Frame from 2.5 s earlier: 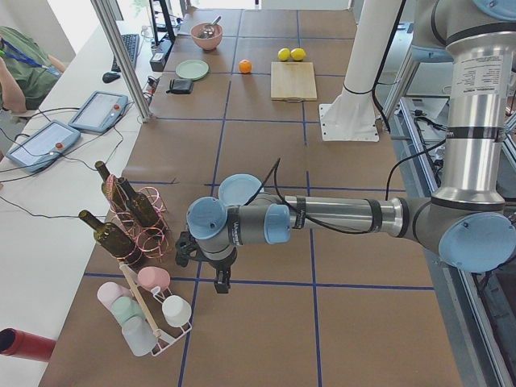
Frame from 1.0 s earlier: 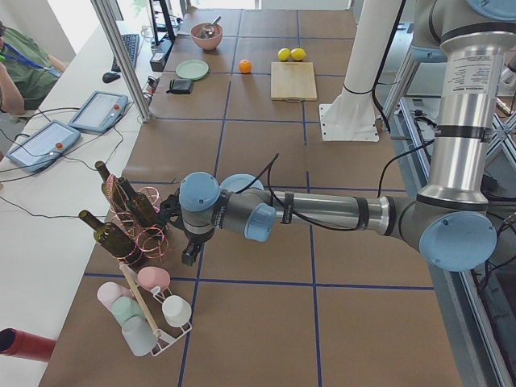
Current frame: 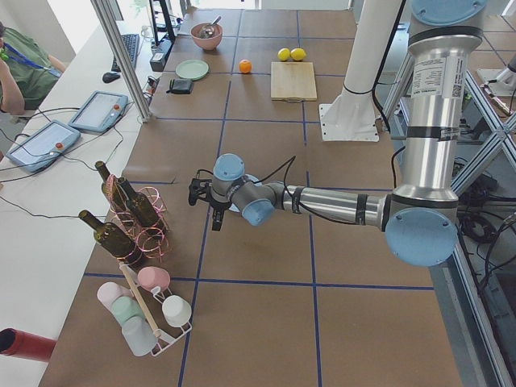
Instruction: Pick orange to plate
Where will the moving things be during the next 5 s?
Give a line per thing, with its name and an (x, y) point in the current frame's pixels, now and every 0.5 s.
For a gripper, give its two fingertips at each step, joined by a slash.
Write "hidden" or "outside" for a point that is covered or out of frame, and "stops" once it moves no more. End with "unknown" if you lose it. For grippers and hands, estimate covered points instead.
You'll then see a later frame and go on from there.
light blue plate: (241, 193) (241, 193) (241, 193) (241, 193) (241, 192) (242, 191) (242, 189) (233, 172) (214, 141) (221, 127) (236, 119)
robot's left gripper: (215, 227)/(219, 205) (227, 221)/(228, 201) (235, 220)/(235, 200) (237, 219)/(237, 202) (237, 217)/(237, 207) (237, 214)/(237, 208) (239, 209)/(239, 208) (235, 196)/(235, 195) (215, 160)/(215, 159) (225, 133)/(225, 132) (243, 129)/(243, 128)

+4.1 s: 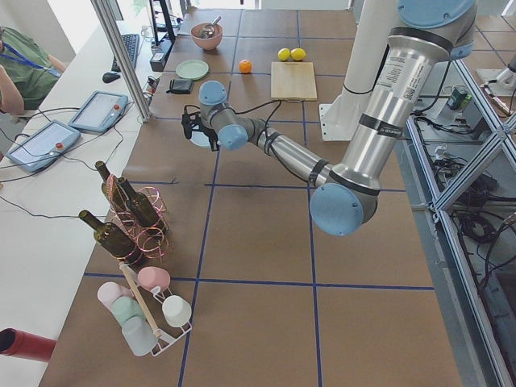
light blue plate: (209, 133) (224, 125) (240, 117) (244, 118) stops
robot's left gripper: (213, 150)/(213, 150) (231, 130)/(230, 129) (246, 129)/(246, 128) (253, 130)/(253, 129) (243, 131)/(240, 118) (230, 136)/(230, 119) (224, 145)/(226, 129) (222, 149)/(225, 132) stops
robot's right gripper: (242, 4)/outside (242, 7)/(243, 2) (243, 11)/(245, 6) (242, 15)/(244, 10) (243, 27)/(244, 20) (245, 44)/(245, 36) (244, 57)/(244, 49) (245, 64)/(245, 55) (245, 68)/(245, 58) (244, 71)/(244, 62) (244, 70)/(244, 63)

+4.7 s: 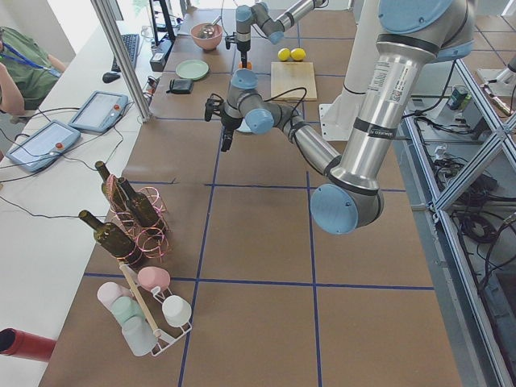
orange: (245, 66) (246, 73) (248, 80) (249, 87) (249, 101) (249, 114) stops
robot's left gripper: (223, 151)/(225, 134) (219, 155)/(222, 138) (209, 175)/(217, 158) (204, 198)/(215, 181) (204, 207)/(214, 189) (209, 218)/(220, 200) (213, 225)/(224, 207) (211, 235)/(224, 216) (214, 259)/(228, 236) (225, 282)/(236, 255) (228, 281)/(236, 252)
robot's right gripper: (244, 71)/(244, 64) (245, 68)/(244, 61) (244, 73)/(244, 66) (248, 95)/(248, 87) (248, 115)/(248, 106) (248, 120)/(248, 111) (246, 120)/(246, 108) (242, 95)/(242, 84) (240, 48)/(238, 39) (239, 20)/(235, 12) (245, 9)/(241, 2)

